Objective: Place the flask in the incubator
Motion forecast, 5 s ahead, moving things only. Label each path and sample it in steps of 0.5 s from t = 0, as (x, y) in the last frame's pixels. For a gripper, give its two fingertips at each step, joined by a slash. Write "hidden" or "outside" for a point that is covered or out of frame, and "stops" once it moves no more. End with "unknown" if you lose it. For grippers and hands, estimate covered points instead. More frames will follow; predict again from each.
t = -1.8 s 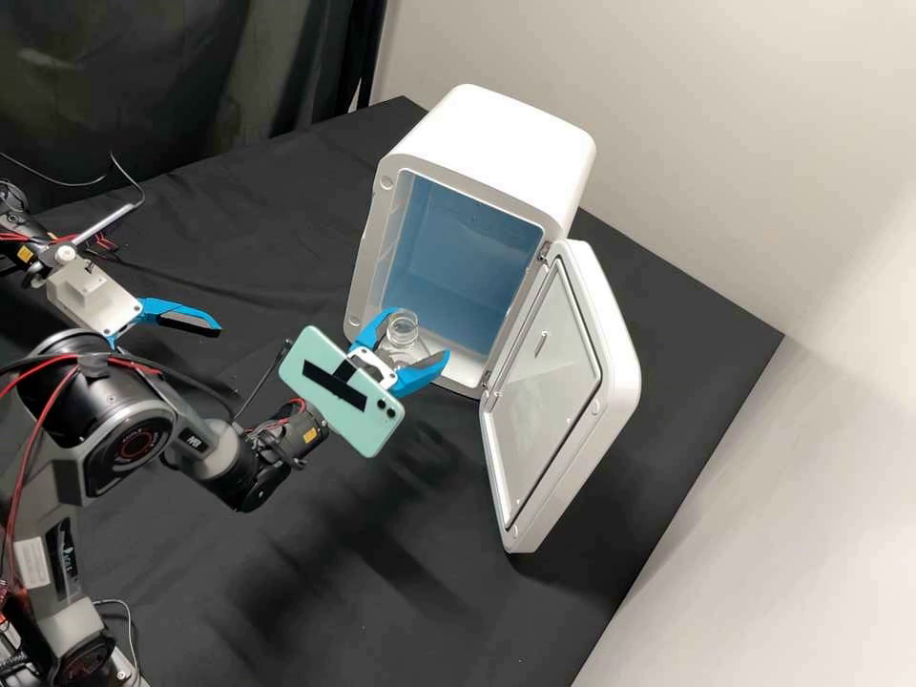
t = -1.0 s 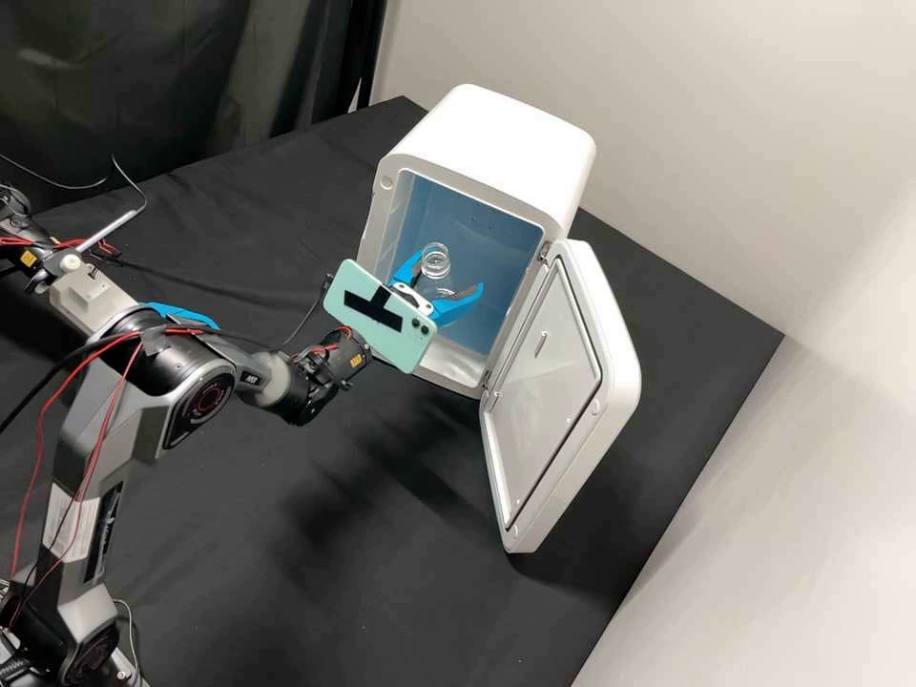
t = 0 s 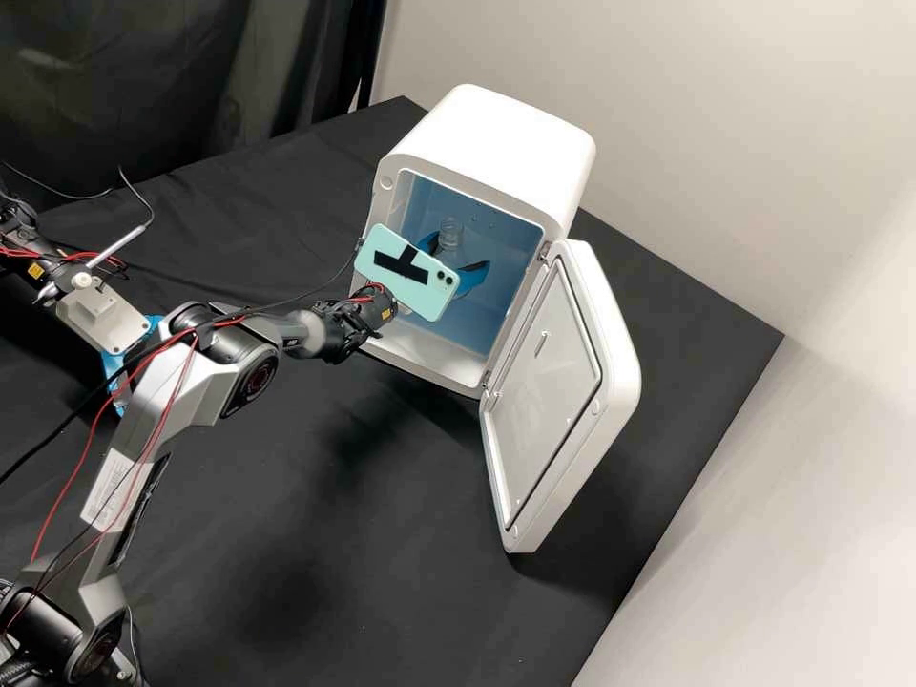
clear glass flask: (442, 261) (437, 267) (431, 273) (426, 279) (425, 286) (424, 289) (424, 290) (426, 290) (433, 294) stops
right gripper: (437, 232)/(490, 262) (431, 239)/(482, 269) (425, 247)/(475, 276) (420, 255)/(469, 283) (418, 262)/(467, 290) (418, 265)/(466, 293) (418, 267)/(465, 295) (420, 266)/(467, 295) (427, 269)/(475, 297) stops

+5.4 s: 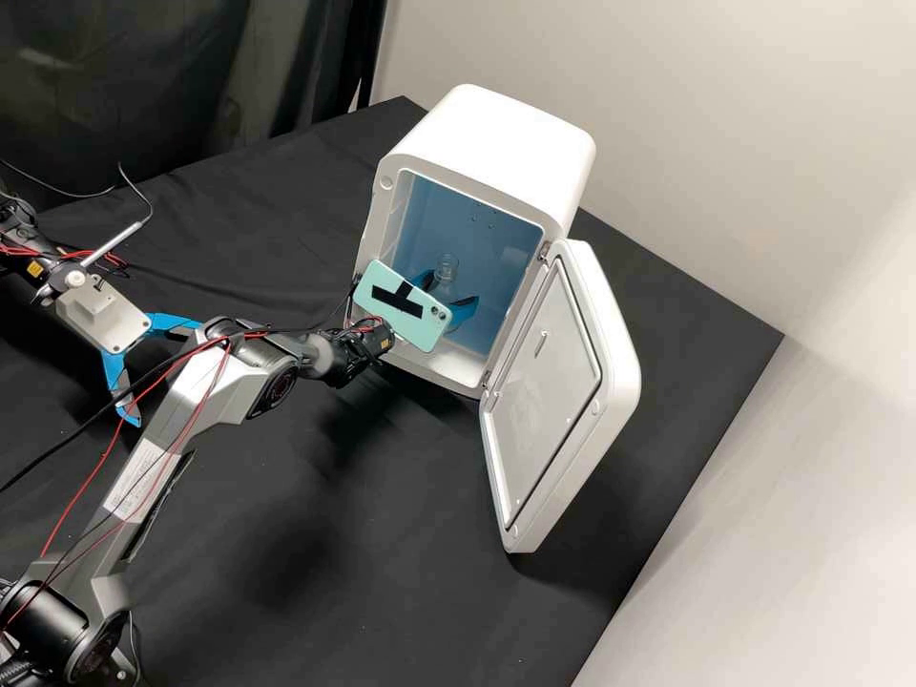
left gripper: (222, 332)/(140, 426) (222, 332)/(140, 426) (222, 333)/(140, 427) (226, 327)/(145, 419) (237, 309)/(158, 397) (248, 291)/(171, 374) (258, 274)/(185, 354) (260, 265)/(192, 345) stops
right gripper: (432, 270)/(479, 298) (433, 270)/(479, 298) (430, 274)/(479, 306) (422, 281)/(479, 319) (418, 281)/(480, 324) (413, 282)/(482, 328) (411, 282)/(482, 331) (410, 283)/(481, 332) (409, 283)/(481, 332) (414, 286)/(485, 334) (420, 290)/(491, 337)

